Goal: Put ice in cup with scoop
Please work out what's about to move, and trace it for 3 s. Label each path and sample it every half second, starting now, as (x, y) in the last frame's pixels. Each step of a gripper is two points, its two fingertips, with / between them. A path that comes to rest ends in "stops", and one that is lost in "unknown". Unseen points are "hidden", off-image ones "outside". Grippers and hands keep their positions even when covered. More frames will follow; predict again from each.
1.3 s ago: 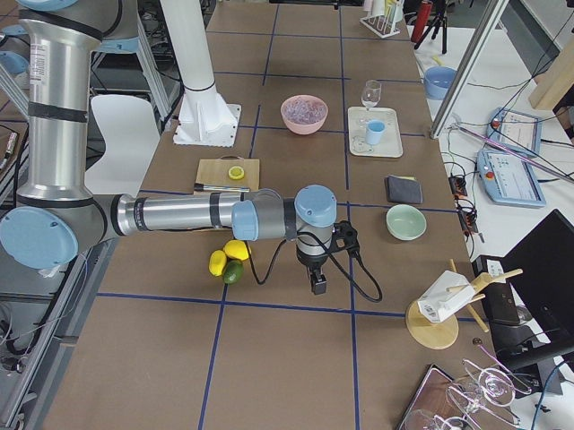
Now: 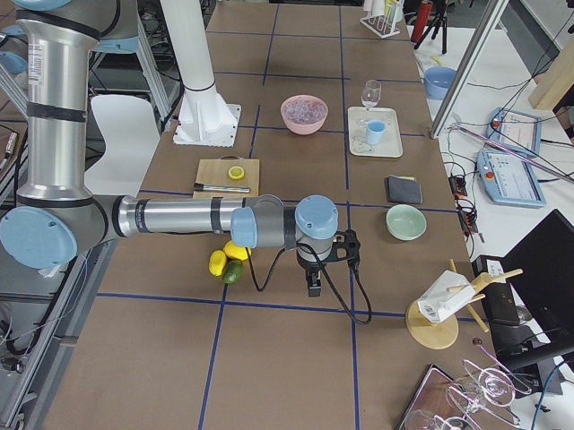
robot's right gripper: (310, 257)/(312, 288) (311, 255)/(312, 287) (310, 261)/(310, 293) (310, 270)/(309, 303) stops

